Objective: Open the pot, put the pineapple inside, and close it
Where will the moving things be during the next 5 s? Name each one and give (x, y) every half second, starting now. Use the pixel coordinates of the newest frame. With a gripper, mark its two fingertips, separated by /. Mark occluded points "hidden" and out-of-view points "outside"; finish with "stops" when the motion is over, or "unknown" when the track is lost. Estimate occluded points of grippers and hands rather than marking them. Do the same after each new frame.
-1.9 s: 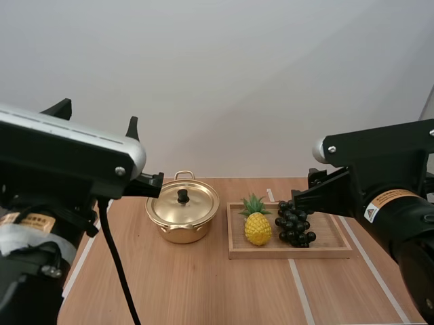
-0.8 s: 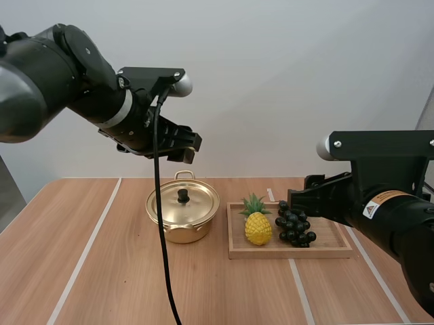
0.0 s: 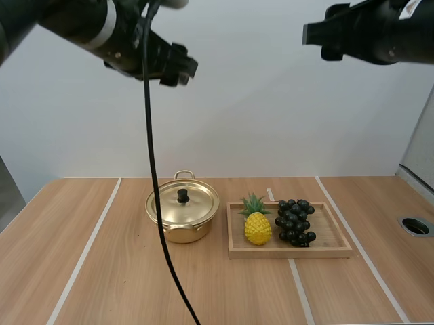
robot's left gripper: (146, 66)/(185, 77) outside (137, 49)/(173, 59) (145, 92)/(176, 100) (154, 147)/(181, 153) (170, 161)/(195, 166) (167, 178)/(189, 187) (172, 181)/(189, 193) (179, 193)/(193, 208) (171, 193)/(185, 209) (178, 193)/(193, 208)
robot's right gripper: (323, 37)/(378, 35) (301, 112)/(343, 112) (294, 113)/(334, 113) (294, 113)/(334, 111) (293, 113)/(333, 112) (293, 113)/(333, 112) (292, 107)/(332, 106) stops

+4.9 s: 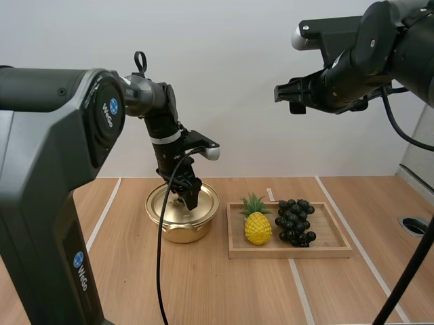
gold pot lid with black knob: (182, 202) (182, 202) (183, 202) (183, 202) (182, 202) (182, 201) (183, 199) (183, 199) (183, 168) (182, 129) (178, 67)
robot's left gripper: (178, 193)/(193, 208) (179, 193)/(193, 208) (180, 194)/(186, 200) (180, 194)/(186, 200) (180, 194)/(185, 200) (180, 193)/(185, 199) (180, 192)/(185, 199) (180, 192)/(186, 198) (180, 171)/(186, 178) (178, 132)/(185, 139) (173, 64)/(182, 72)

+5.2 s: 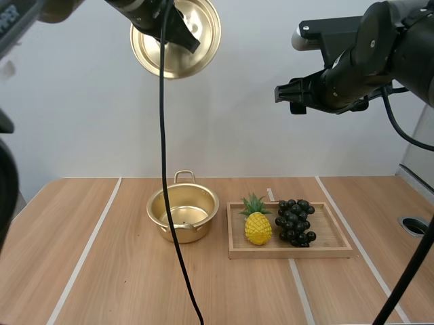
gold pot lid with black knob: (176, 36) (170, 14) (169, 14) (169, 14) (169, 14) (169, 14) hidden hidden hidden hidden hidden
robot's left gripper: (166, 25)/(178, 34) (159, 1)/(172, 11) (159, 1)/(172, 11) (159, 1)/(172, 11) (159, 1)/(172, 11) (159, 1)/(172, 11) outside/(171, 1) outside outside stops
robot's right gripper: (293, 107)/(333, 105) (293, 107)/(334, 105) (293, 107)/(334, 105) (293, 107)/(334, 105) (293, 109)/(334, 107) (290, 129)/(330, 127) (276, 166)/(312, 166) (277, 176)/(312, 175) (269, 179)/(302, 179) (259, 214)/(290, 215) (241, 216)/(270, 214)

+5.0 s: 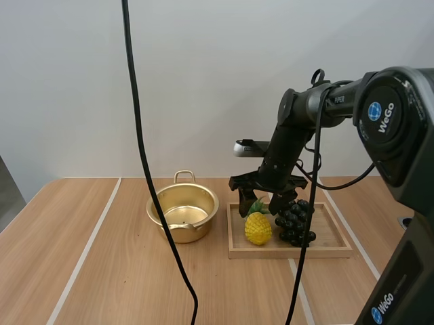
yellow toy pineapple: (257, 222) (257, 222) (255, 221) (256, 221) (257, 221) (257, 222) (257, 223) (252, 171) (247, 120) (249, 79) (279, 56)
robot's right gripper: (241, 216)/(270, 214) (241, 218)/(269, 216) (241, 229)/(269, 227) (245, 238)/(274, 236) (244, 234)/(271, 231) (243, 234)/(265, 229) (241, 231)/(264, 228) (233, 196)/(255, 193) (232, 131)/(256, 127) (233, 89)/(261, 84) (254, 69)/(284, 62)

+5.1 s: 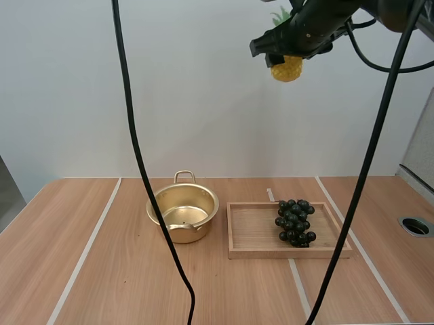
yellow toy pineapple: (285, 51) (301, 17) (261, 63) (221, 109) (195, 147) (192, 173) (189, 198) (186, 212) stops
robot's right gripper: (267, 63)/(298, 55) (284, 24)/(319, 19) (276, 21)/(311, 18) (221, 85)/(246, 86) (165, 164)/(187, 161) (164, 212)/(184, 202) (174, 212)/(195, 202) (174, 228)/(195, 216) (164, 200)/(186, 187) (197, 168)/(219, 151) (238, 103)/(268, 88)

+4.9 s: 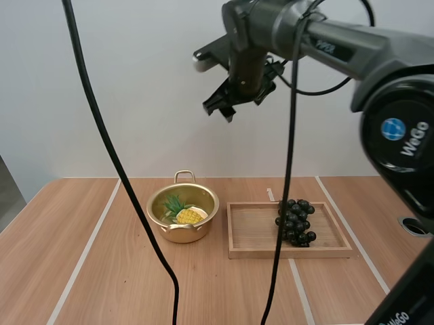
gold pot lid with black knob: hidden hidden hidden hidden (169, 46) (175, 101) (177, 157) (176, 194) stops
robot's left gripper: outside outside outside outside (158, 28)/(171, 35) (167, 96)/(179, 98) (171, 159)/(181, 161) (169, 193)/(180, 195) (172, 191)/(181, 193) (173, 187)/(182, 192) (173, 187)/(182, 192)
robot's right gripper: (226, 122)/(254, 106) (289, 31)/(331, 19) (301, 13)/(347, 3) outside outside stops

